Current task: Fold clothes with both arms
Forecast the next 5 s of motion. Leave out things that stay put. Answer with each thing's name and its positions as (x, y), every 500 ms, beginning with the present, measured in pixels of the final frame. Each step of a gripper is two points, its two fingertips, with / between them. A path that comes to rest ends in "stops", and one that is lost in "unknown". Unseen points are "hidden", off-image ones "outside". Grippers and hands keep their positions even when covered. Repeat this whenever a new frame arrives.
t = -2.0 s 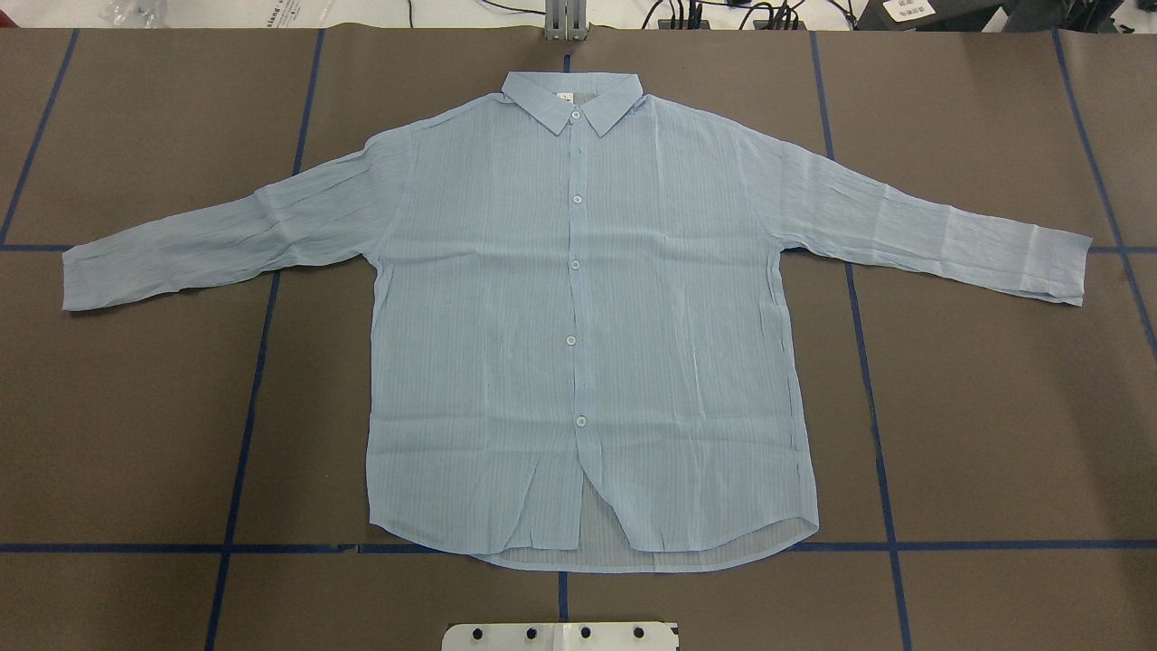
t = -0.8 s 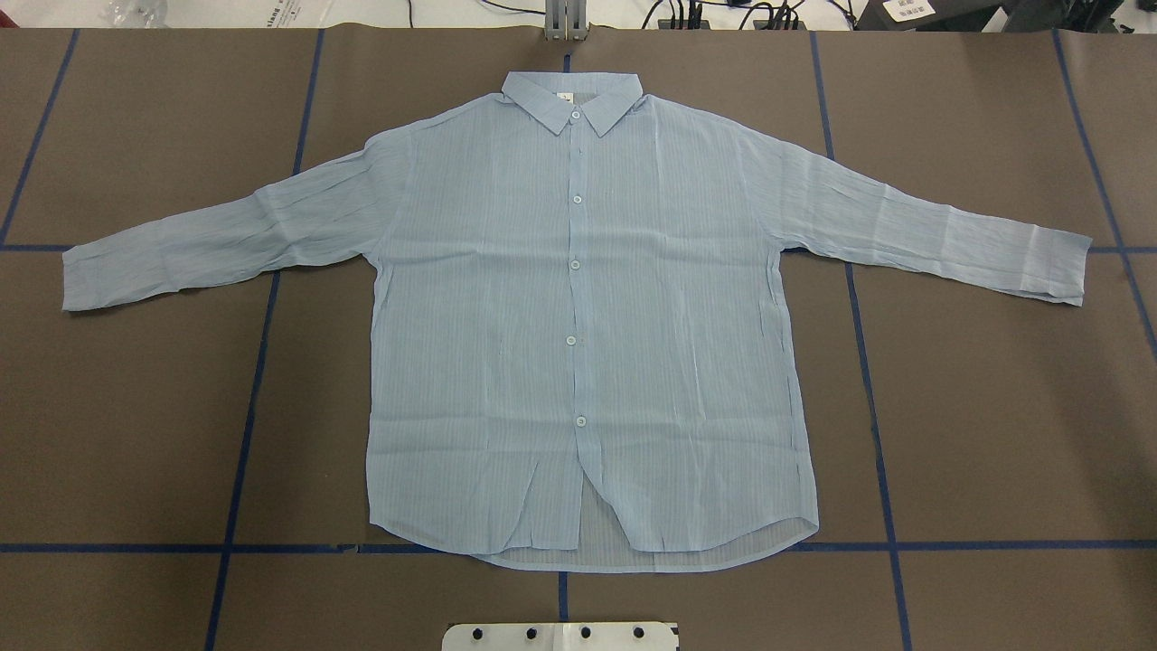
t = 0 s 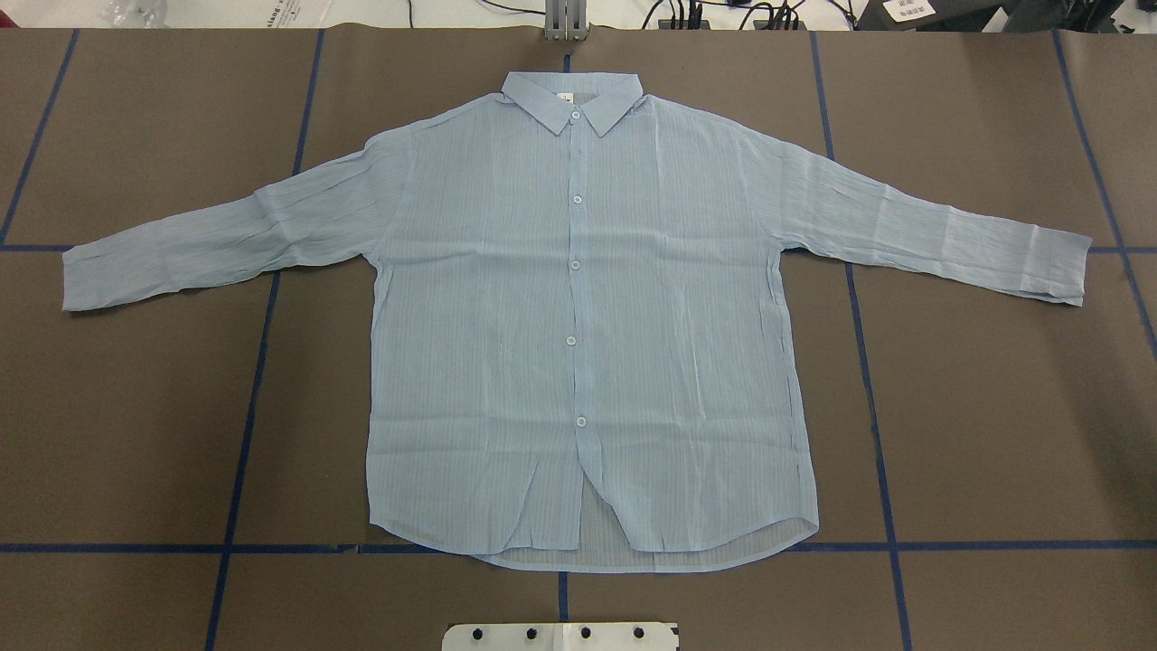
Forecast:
robot's right gripper: outside outside (1087, 226)/(1140, 209) (1072, 245)/(1115, 231) (1078, 251)/(1107, 241) (1071, 250)/(1096, 242) (1078, 254)/(1091, 249) (1085, 253)/(1087, 253) (1075, 234)/(1075, 234) (1061, 210)/(1061, 209) (1039, 171)/(1039, 171)

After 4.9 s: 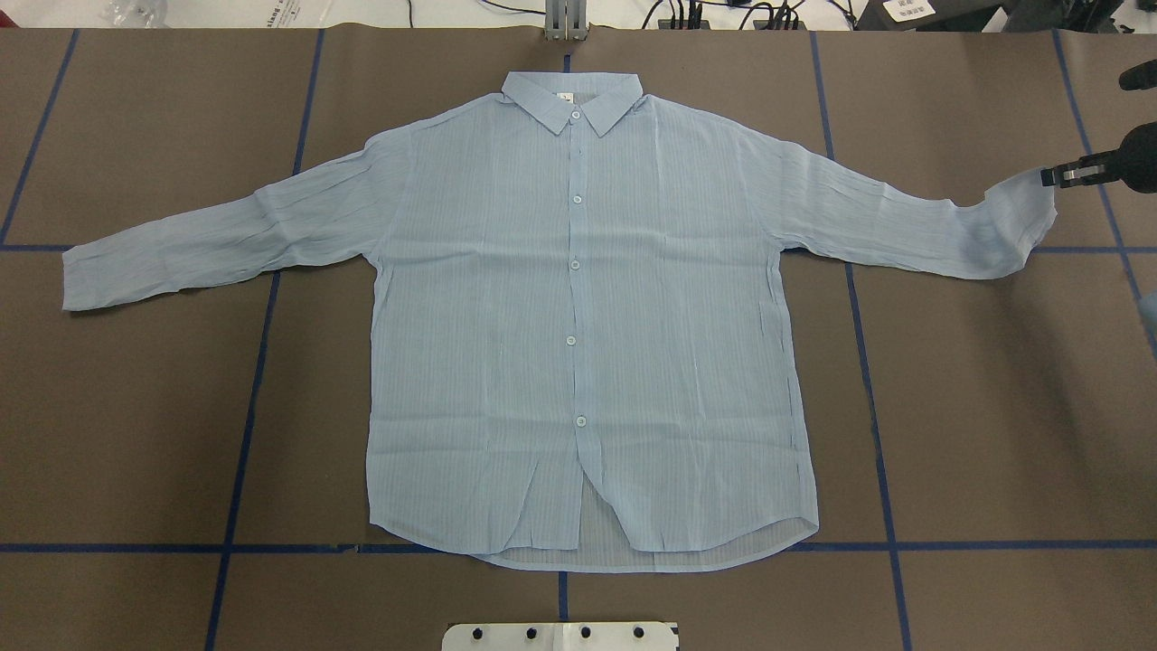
light blue button-up shirt: (580, 309) (578, 307) (569, 309) (555, 313) stops
robot's left gripper: outside outside outside outside outside outside outside outside outside (27, 229)/(85, 243) (38, 271)/(92, 279)
robot's right gripper: (1043, 179)/(1044, 179) (985, 129)/(985, 129) (808, 115)/(808, 115) (641, 93)/(641, 93) (537, 88)/(537, 88) (487, 142)/(487, 142) (430, 117)/(463, 129) (455, 57)/(527, 78) (629, 31)/(706, 38) (851, 38)/(927, 31) (886, 46)/(962, 38)

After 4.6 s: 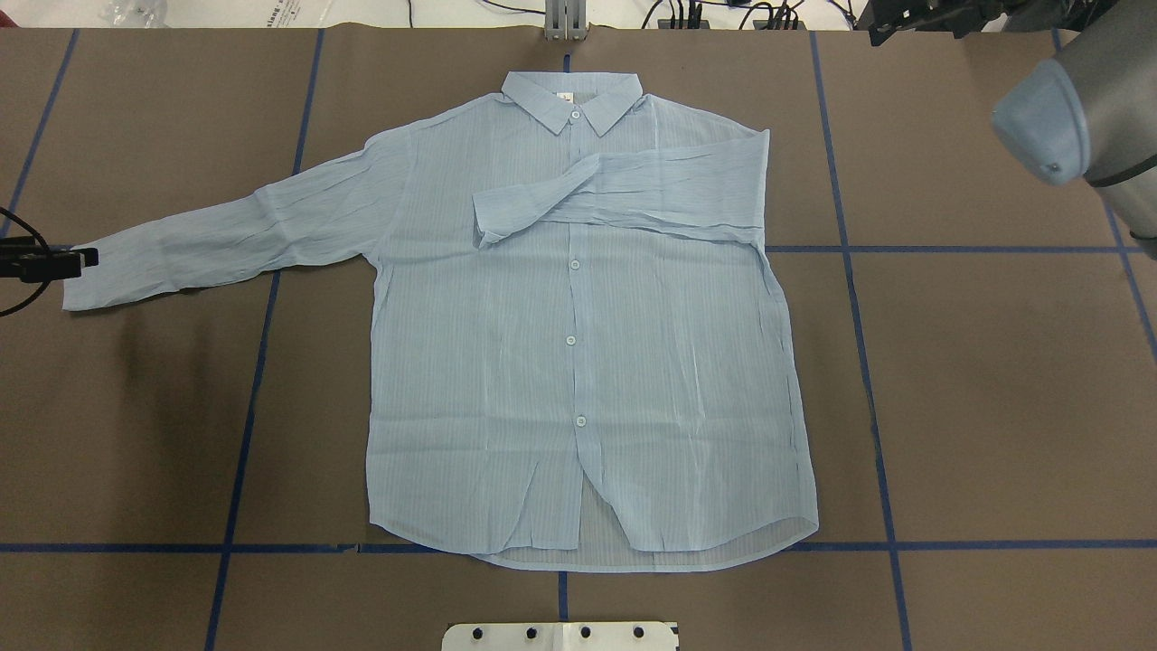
light blue button-up shirt: (550, 318) (550, 318) (550, 318) (550, 318) (550, 318) (550, 318) (553, 318) (558, 318) (568, 321) (579, 325) (584, 328)
robot's left gripper: (39, 243)/(96, 255) (39, 276)/(88, 283) (44, 291)/(84, 296) (56, 300)/(89, 305) (65, 303)/(92, 307) (72, 307)/(96, 311) (89, 309)/(90, 309) (124, 262)/(125, 262) (243, 173)/(243, 173) (452, 110)/(453, 110) (594, 143)/(595, 143)
robot's right gripper: (871, 40)/(947, 32) (887, 46)/(963, 39) (890, 49)/(966, 42) (896, 55)/(973, 48) (897, 56)/(974, 48) (898, 56)/(974, 49) (898, 56)/(974, 49) (896, 55)/(973, 49) (896, 56)/(973, 50) (897, 61)/(974, 56) (897, 64)/(974, 60)

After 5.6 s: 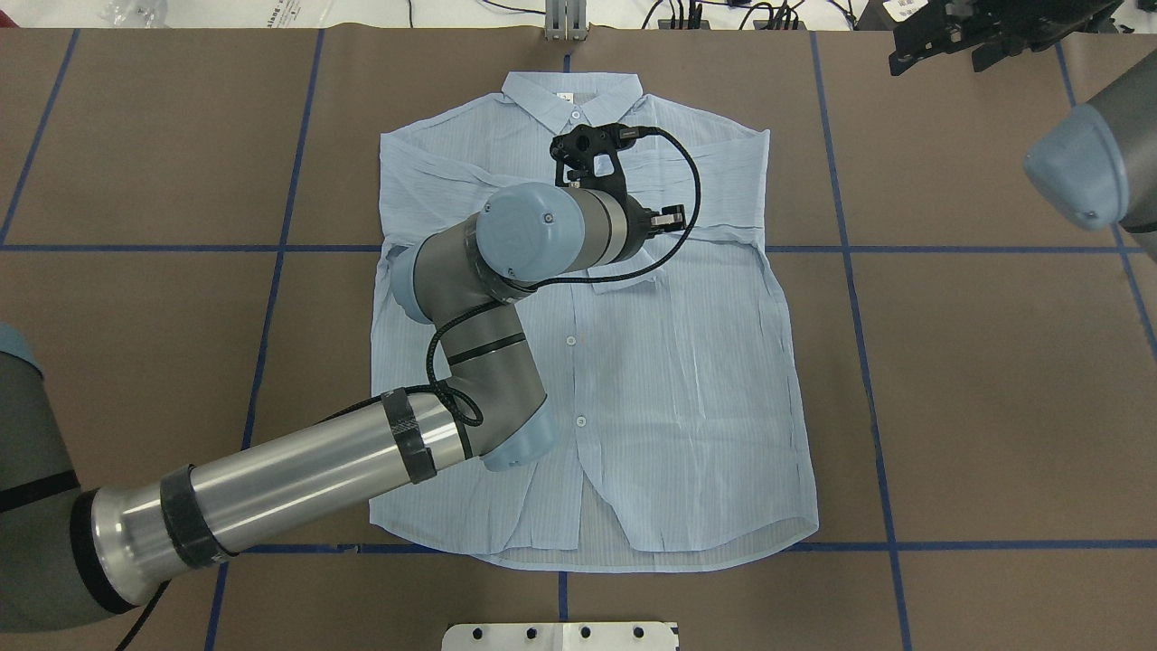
robot's left gripper: (651, 223)/(663, 221) (645, 227)/(710, 219) (569, 199)/(631, 195) (413, 157)/(471, 170) (308, 135)/(361, 162) stops
robot's right gripper: (893, 69)/(970, 65) (886, 75)/(962, 71) (806, 113)/(882, 113) (687, 161)/(760, 154) (583, 180)/(647, 166) (569, 223)/(626, 203) (570, 236)/(623, 210) (577, 234)/(628, 205) (576, 236)/(627, 209) (575, 241)/(626, 214) (580, 244)/(631, 217)

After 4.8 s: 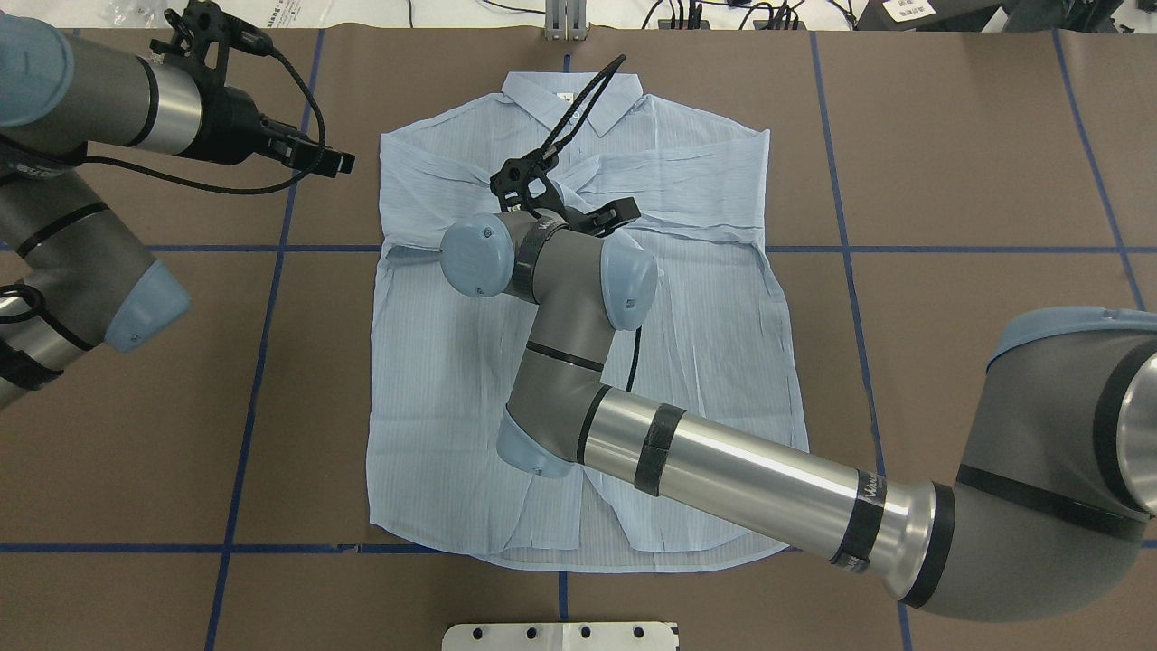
robot's left gripper: (300, 137)/(352, 164) (300, 138)/(352, 165) (299, 137)/(352, 163) (299, 136)/(352, 163) (300, 137)/(353, 163) (300, 137)/(352, 163) (299, 136)/(352, 163) (299, 136)/(353, 162) (299, 137)/(353, 161) (315, 214)/(372, 227) (320, 357)/(385, 363)
robot's right gripper: (577, 243)/(628, 216) (583, 241)/(633, 213) (574, 238)/(626, 213) (574, 245)/(626, 220) (579, 248)/(631, 223) (591, 242)/(640, 212) (622, 199)/(670, 162) (673, 159)/(723, 121) (645, 151)/(705, 124) (700, 212)/(770, 203) (782, 317)/(856, 317)

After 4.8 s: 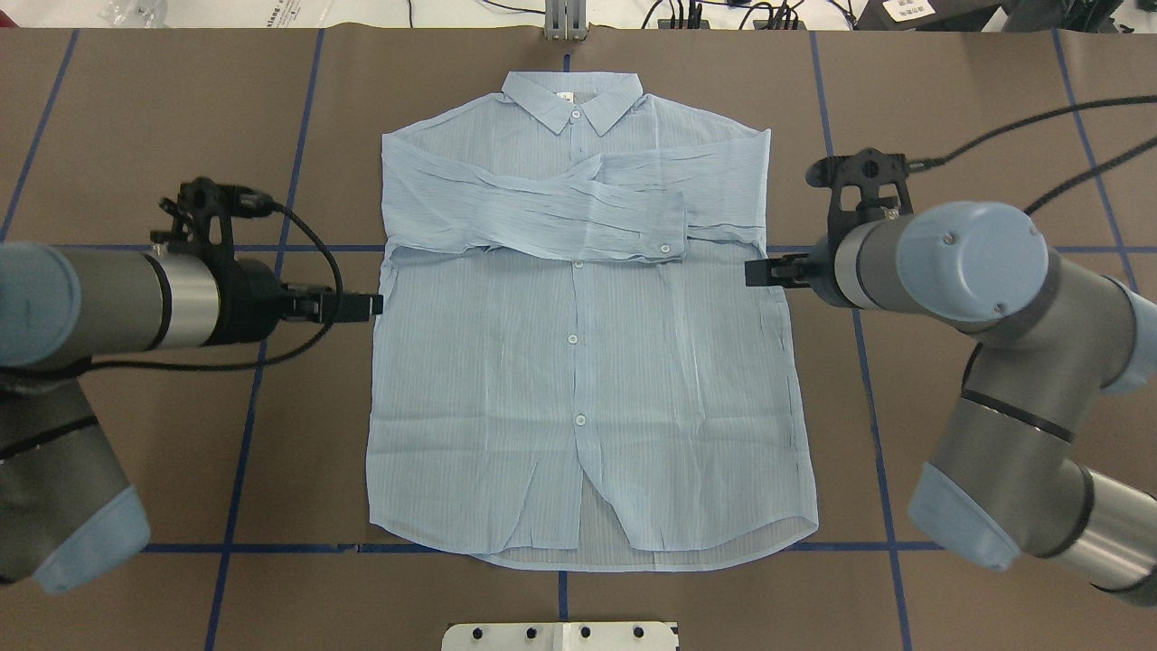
robot's left gripper: (322, 290)/(381, 299) (326, 442)/(397, 440) (339, 525)/(403, 515) (371, 530)/(393, 526) (381, 526)/(381, 526) (385, 525)/(385, 525) (391, 523)/(391, 523) (394, 518)/(394, 518) stops
robot's right gripper: (754, 271)/(826, 266) (803, 365)/(875, 365) (816, 394)/(885, 393) (814, 397)/(884, 396) (812, 401)/(881, 399) (806, 423)/(877, 426) (802, 466)/(863, 473) (800, 493)/(845, 496) (798, 500)/(837, 502) (794, 506)/(824, 507) (793, 511)/(812, 512)

